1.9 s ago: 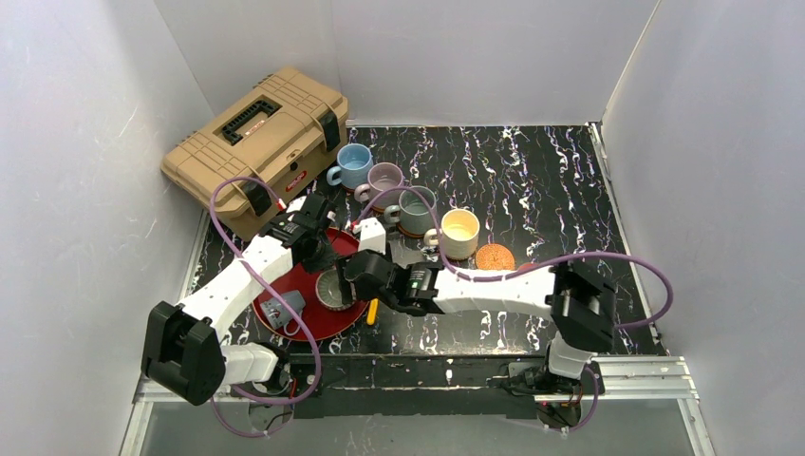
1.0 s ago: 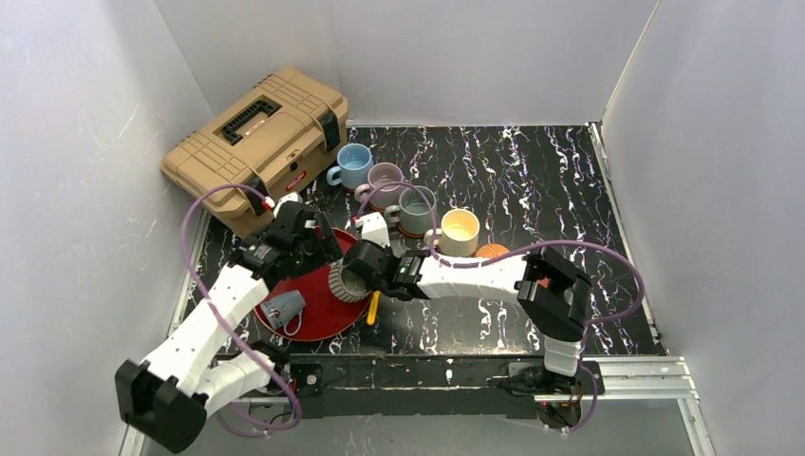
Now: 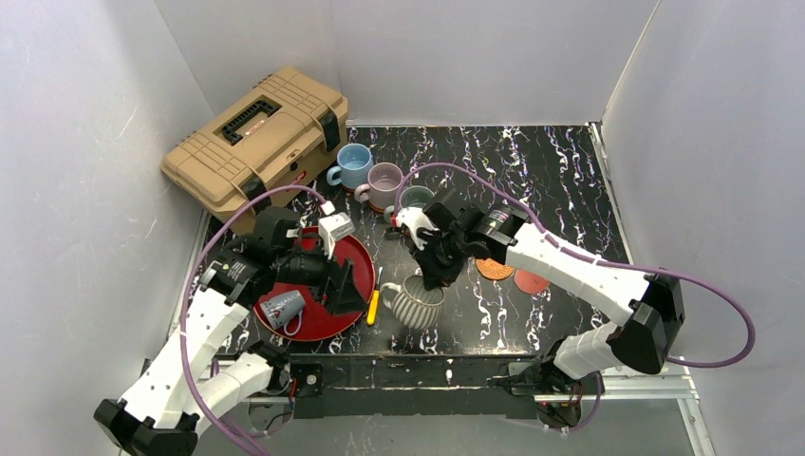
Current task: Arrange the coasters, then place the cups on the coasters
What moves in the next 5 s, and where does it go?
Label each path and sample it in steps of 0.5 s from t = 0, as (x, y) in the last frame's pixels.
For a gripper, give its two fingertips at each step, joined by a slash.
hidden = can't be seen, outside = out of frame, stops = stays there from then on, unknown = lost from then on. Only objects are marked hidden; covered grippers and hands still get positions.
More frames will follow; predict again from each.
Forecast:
ribbed gray-white mug: (416, 302) (416, 309) (416, 315) (405, 302) (393, 288) (383, 277) (381, 278) (400, 272) (440, 264) (476, 254) (500, 252)
robot's left gripper: (354, 282)/(368, 307) (377, 291)/(386, 317) (391, 307)/(392, 311) (371, 296)/(373, 301) (362, 287)/(365, 292) (362, 277)/(365, 283) (360, 276)/(364, 282) (377, 278)/(383, 289) (369, 271)/(391, 307) (316, 232)/(351, 248) (288, 230)/(327, 236)
robot's right gripper: (426, 285)/(427, 285) (419, 292)/(419, 292) (424, 297)/(424, 297) (411, 281)/(437, 261) (402, 263)/(433, 259) (396, 274)/(418, 273) (397, 273)/(399, 273) (421, 264)/(421, 264) (466, 253)/(466, 253) (510, 234)/(510, 234) (527, 241)/(527, 241)

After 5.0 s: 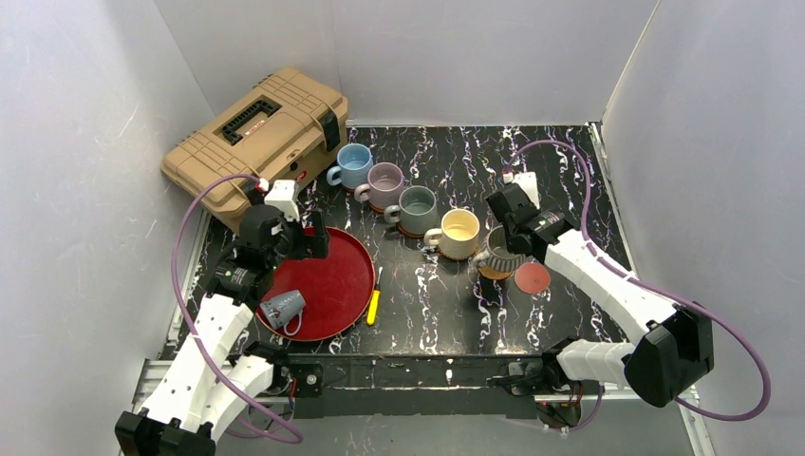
robot's left gripper: (289, 230)/(327, 237) (282, 230)/(321, 234) (282, 230)/(321, 234) (282, 230)/(321, 234) (282, 230)/(321, 234) (282, 230)/(321, 234) (282, 230)/(321, 234) (286, 238)/(324, 239) (258, 287)/(296, 270) (255, 313)/(283, 282) (271, 311)/(295, 284)
robot's right gripper: (527, 241)/(527, 241) (525, 249)/(525, 249) (522, 251)/(522, 251) (521, 253)/(521, 253) (521, 253)/(521, 253) (516, 251)/(523, 251) (510, 250)/(530, 252) (498, 237)/(532, 240) (497, 220)/(535, 224) stops

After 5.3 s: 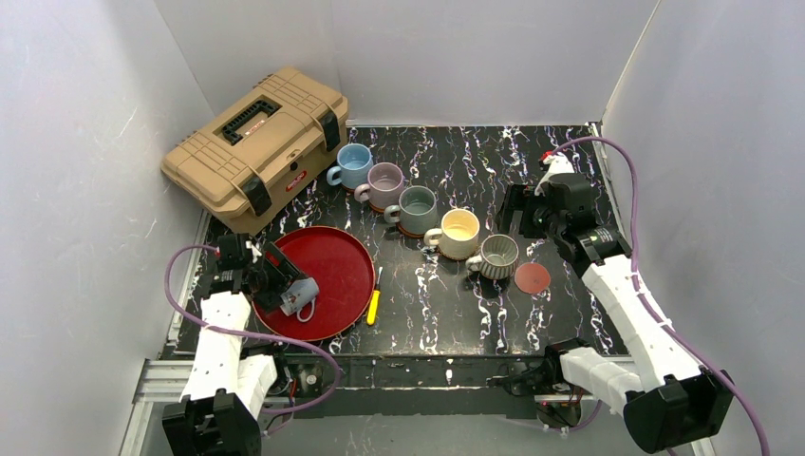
small blue-gray mug: (299, 297) (311, 289) (317, 285) (314, 282) (310, 278) (320, 282) (329, 288) (331, 287) (332, 286) (336, 284) (349, 276)
robot's left gripper: (286, 297)/(306, 279) (296, 276)/(298, 275) (288, 283)/(302, 274) (308, 278)/(315, 273) (311, 264)/(313, 263) (336, 281)/(338, 282) (334, 283)/(349, 289) (310, 274)/(334, 275) (315, 283)/(326, 281) (312, 285)/(315, 285) (320, 255)/(322, 255)
robot's right gripper: (496, 217)/(531, 220) (495, 218)/(530, 221) (495, 219)/(530, 222) (495, 219)/(530, 222) (495, 219)/(530, 222) (495, 221)/(530, 225) (496, 219)/(530, 223) (496, 219)/(531, 223) (496, 221)/(531, 224) (492, 222)/(527, 225) (470, 222)/(502, 222)

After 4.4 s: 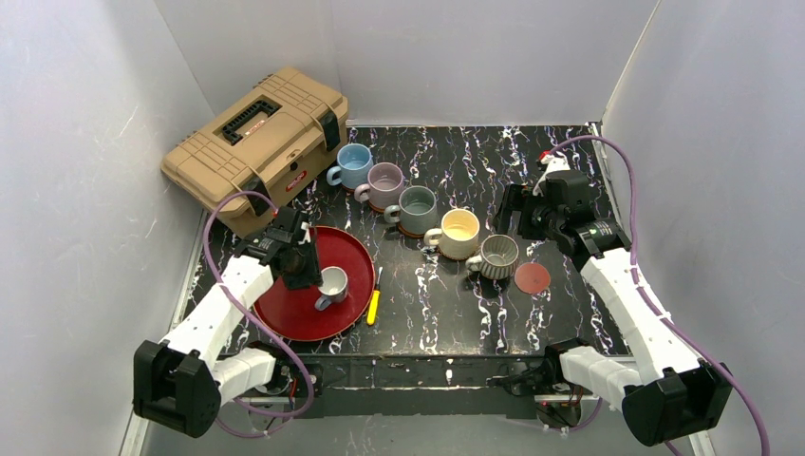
small blue-gray mug: (332, 286) (346, 278) (360, 271) (380, 275) (395, 276) (399, 274) (422, 258) (476, 219) (532, 218) (524, 235) (518, 243)
robot's left gripper: (308, 285)/(318, 284) (311, 267)/(313, 267) (345, 266)/(347, 266) (370, 273)/(371, 273) (382, 271)/(384, 272) (385, 268)/(387, 268) (370, 262)/(395, 266) (326, 240)/(365, 247) (317, 224)/(351, 236) (423, 249)/(439, 277) (476, 246)/(496, 276)
robot's right gripper: (494, 221)/(529, 225) (484, 221)/(516, 224) (424, 247)/(455, 240) (399, 262)/(427, 254) (404, 263)/(425, 258) (413, 266)/(415, 265) (435, 257)/(435, 257) (492, 213)/(492, 213) (555, 217)/(555, 217) (537, 230)/(537, 230) (535, 239)/(535, 239)

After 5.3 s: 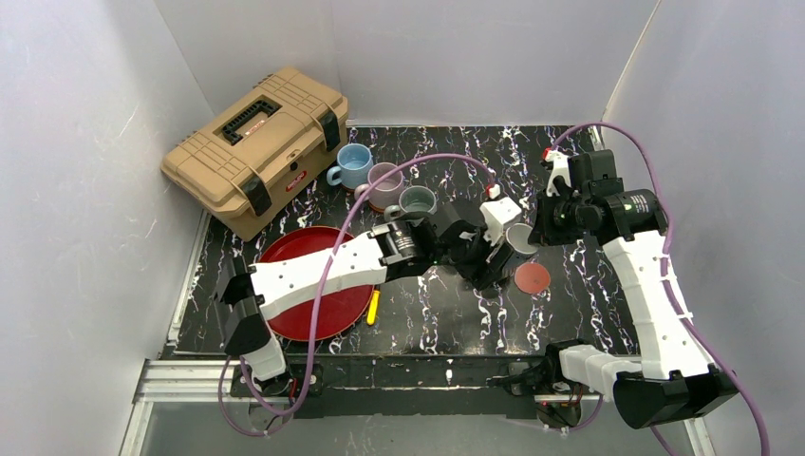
small blue-gray mug: (517, 246) (518, 246) (516, 256) (533, 267) (542, 271) (545, 273) hidden hidden hidden hidden hidden
robot's left gripper: (483, 251)/(498, 274) (492, 252)/(498, 262) (495, 262)/(498, 266) (511, 275)/(514, 279) (524, 280)/(527, 283) (534, 278)/(537, 281) (534, 280)/(537, 283) (530, 282)/(533, 285) stops
robot's right gripper: (533, 240)/(533, 240) (530, 240)/(530, 240) (520, 240)/(546, 238) (539, 211)/(582, 219) (571, 174)/(617, 190) (578, 175)/(624, 193) (578, 180)/(623, 197) (572, 182)/(617, 198) stops

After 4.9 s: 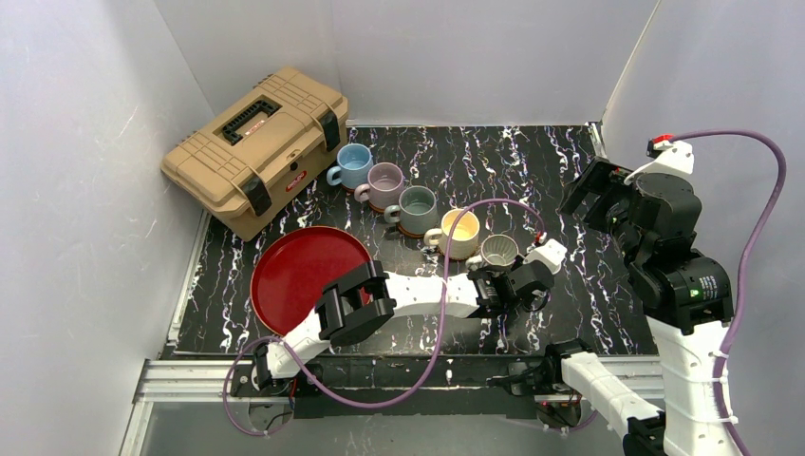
robot's left gripper: (527, 280)/(530, 283) (526, 278)/(533, 284) (520, 279)/(528, 287) (518, 277)/(526, 284) (516, 276)/(523, 283) (513, 274)/(525, 286) (500, 265)/(523, 286) (403, 215)/(440, 233) (248, 181)/(292, 175) (197, 217)/(248, 207) (201, 229)/(249, 217)
robot's right gripper: (568, 185)/(612, 200) (566, 185)/(611, 199) (565, 184)/(609, 198) (565, 184)/(609, 198) (565, 184)/(608, 198) (565, 183)/(608, 198) (563, 184)/(607, 198) (544, 183)/(587, 192) (555, 176)/(601, 184) (579, 187)/(627, 198) (587, 185)/(637, 195)

